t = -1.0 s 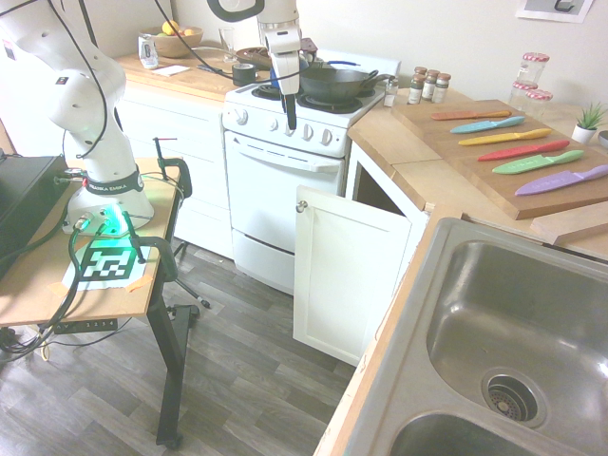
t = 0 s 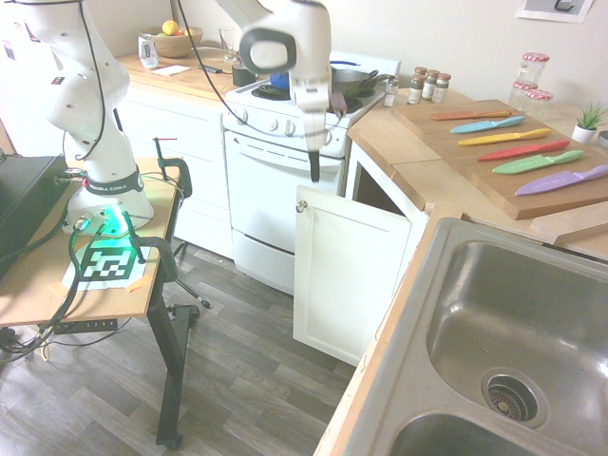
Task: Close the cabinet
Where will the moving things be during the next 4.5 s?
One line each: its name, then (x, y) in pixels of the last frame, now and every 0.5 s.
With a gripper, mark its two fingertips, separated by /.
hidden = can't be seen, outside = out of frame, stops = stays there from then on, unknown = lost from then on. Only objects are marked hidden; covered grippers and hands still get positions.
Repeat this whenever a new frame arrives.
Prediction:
white cabinet door: (346, 276) (346, 276) (346, 276) (346, 276) (346, 276) (346, 276) (346, 276) (351, 273) (358, 268) (364, 264)
gripper: (315, 179)/(314, 164) (323, 218)/(322, 201) (320, 228)/(318, 211) (317, 232)/(314, 217) (316, 228)/(314, 221) (319, 223)/(319, 222) (322, 209)/(322, 209) (328, 196)/(328, 196) (338, 191)/(338, 191) (353, 184)/(353, 184)

